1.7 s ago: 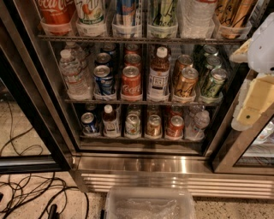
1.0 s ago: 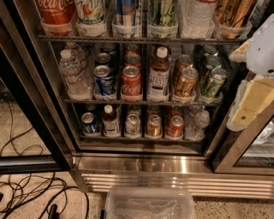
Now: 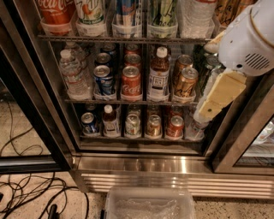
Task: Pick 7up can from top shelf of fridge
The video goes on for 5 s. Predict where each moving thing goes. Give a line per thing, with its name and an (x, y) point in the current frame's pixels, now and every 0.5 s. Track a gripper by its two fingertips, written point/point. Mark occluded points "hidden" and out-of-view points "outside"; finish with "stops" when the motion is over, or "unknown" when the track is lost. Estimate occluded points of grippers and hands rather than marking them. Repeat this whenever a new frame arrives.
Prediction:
robot gripper with yellow fingers: (197, 120)/(205, 47) (176, 128)/(192, 54) (134, 123)/(164, 52) (85, 107)/(129, 40) (74, 99)/(121, 33) (67, 95)/(117, 30) (52, 91)/(110, 29) (37, 85)/(104, 25) (31, 75)/(102, 15) (39, 69)/(107, 12) (56, 62)/(119, 10)

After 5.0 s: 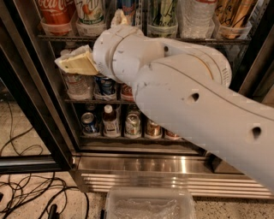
robot gripper with yellow fingers: (56, 62)/(119, 10) (57, 55)/(114, 12) (57, 47)/(109, 14) (55, 43)/(102, 17) (46, 40)/(92, 17) (42, 36)/(86, 15) (40, 39)/(95, 10) (35, 44)/(105, 7) (41, 39)/(106, 7) (51, 31)/(105, 7) (59, 26)/(100, 11)

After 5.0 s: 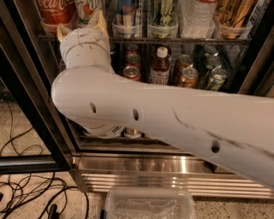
white and green 7up can: (89, 12) (89, 12) (88, 11) (88, 11) (89, 10) (89, 10) (90, 9) (90, 7) (92, 3) hidden hidden
robot gripper with yellow fingers: (59, 26)/(100, 11) (62, 22)/(100, 8) (64, 15)/(102, 4) (67, 8)/(105, 0) (70, 5)/(107, 0) (71, 5)/(107, 0) (72, 5)/(105, 0) (73, 4)/(106, 0) (73, 2)/(107, 0) (75, 0)/(112, 0) (93, 0)/(129, 0)

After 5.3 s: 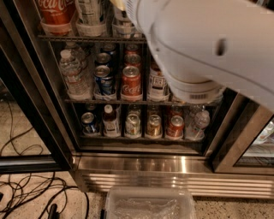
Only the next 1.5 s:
white and green 7up can: (125, 7) (137, 31) (149, 54) (157, 70)
robot gripper with yellow fingers: (109, 0)/(143, 0) (120, 26)/(152, 22) (131, 53)/(162, 45) (138, 70)/(168, 60)

